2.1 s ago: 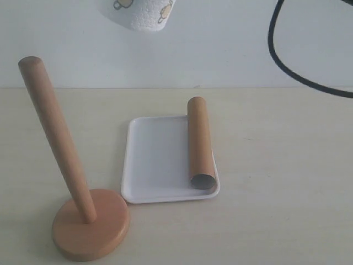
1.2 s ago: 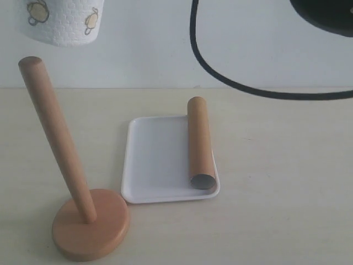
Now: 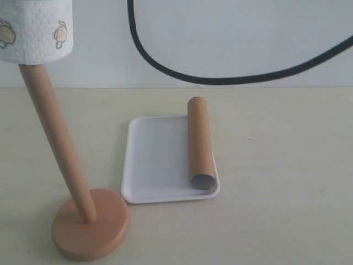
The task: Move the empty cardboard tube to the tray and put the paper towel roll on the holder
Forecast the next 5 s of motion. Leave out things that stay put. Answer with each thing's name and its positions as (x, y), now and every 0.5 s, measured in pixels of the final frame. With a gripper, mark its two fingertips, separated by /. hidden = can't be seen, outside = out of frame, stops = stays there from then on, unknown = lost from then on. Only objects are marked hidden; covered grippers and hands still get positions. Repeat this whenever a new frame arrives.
white patterned paper towel roll: (35, 30) (35, 45) (35, 59) (38, 73) (44, 87) (49, 104) (54, 123) (58, 139) (60, 141) (64, 145) (67, 153)
robot's right gripper: outside outside outside outside/(41, 13) outside/(54, 52) (10, 98)/(64, 77) (17, 142)/(64, 117) (31, 156)/(75, 128) (33, 157)/(76, 130) (44, 163)/(87, 135) (47, 170)/(88, 142)

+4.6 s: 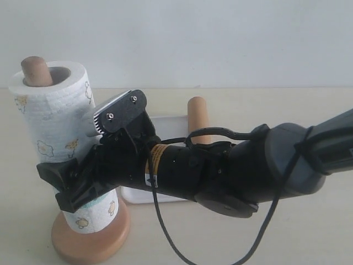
white patterned paper towel roll: (65, 146) (67, 155) (69, 162) (68, 163) (68, 163) (68, 163) (69, 163) (71, 164) stops
robot's right gripper: (45, 163)/(87, 135) (48, 177)/(89, 148) (45, 177)/(88, 147) (42, 176)/(90, 142) (40, 173)/(89, 140) (39, 174)/(92, 140) (31, 150)/(89, 116) (5, 126)/(72, 89) (14, 84)/(90, 51) (51, 48)/(131, 20) (148, 26)/(152, 25)

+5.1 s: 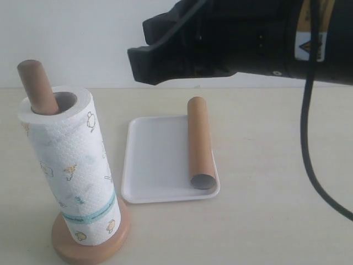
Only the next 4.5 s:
robot's right gripper: (151, 28)/(155, 27) (152, 29)/(156, 28) (152, 27)/(156, 26) (279, 10)/(282, 9) outside outside outside outside outside outside

